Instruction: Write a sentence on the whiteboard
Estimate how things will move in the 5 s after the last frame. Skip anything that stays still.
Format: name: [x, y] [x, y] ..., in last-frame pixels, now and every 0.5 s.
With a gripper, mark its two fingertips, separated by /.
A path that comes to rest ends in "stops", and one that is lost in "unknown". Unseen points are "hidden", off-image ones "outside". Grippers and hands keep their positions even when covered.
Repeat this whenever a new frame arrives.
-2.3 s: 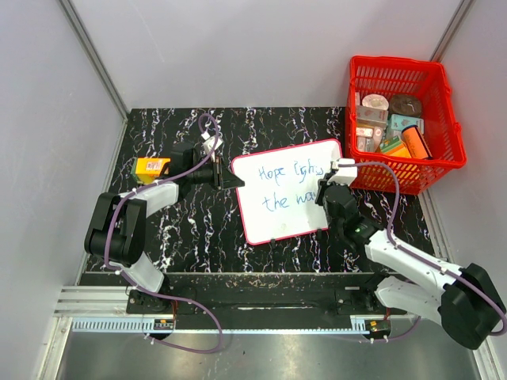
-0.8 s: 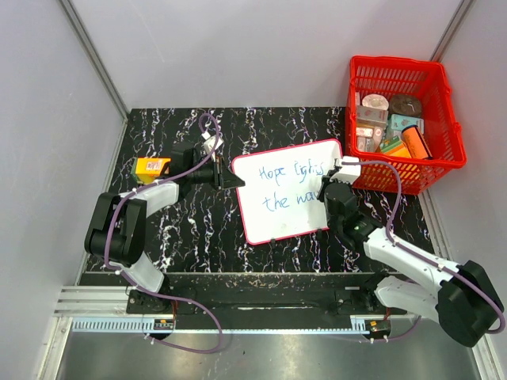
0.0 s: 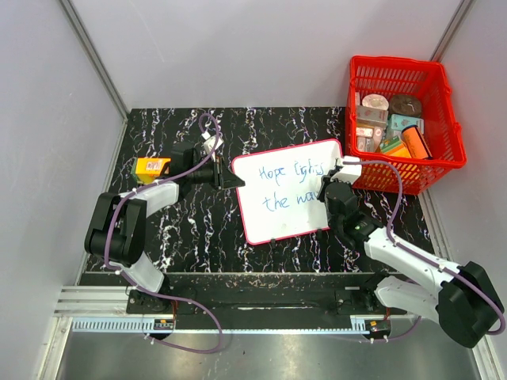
white marker with blue cap: [327, 180] [327, 183] [328, 185] [328, 188] [335, 189] [343, 187] [340, 195] [334, 206] [327, 217] [316, 242] [309, 264]
robot's left gripper: [243, 183]/[244, 183] [243, 183]/[244, 183] [243, 183]/[244, 183] [243, 183]/[244, 183] [243, 183]/[244, 183] [243, 183]/[244, 183] [240, 184]/[246, 188] [228, 174]/[243, 184] [211, 168]/[231, 177] [199, 171]/[221, 178] [196, 173]/[218, 178]
robot's right gripper: [327, 178]/[327, 178] [326, 181]/[326, 181] [326, 184]/[326, 184] [326, 189]/[326, 189] [328, 189]/[328, 189] [341, 182]/[341, 182] [340, 184]/[340, 184] [341, 185]/[341, 185] [321, 210]/[321, 210] [315, 238]/[316, 240] [309, 233]/[320, 249]

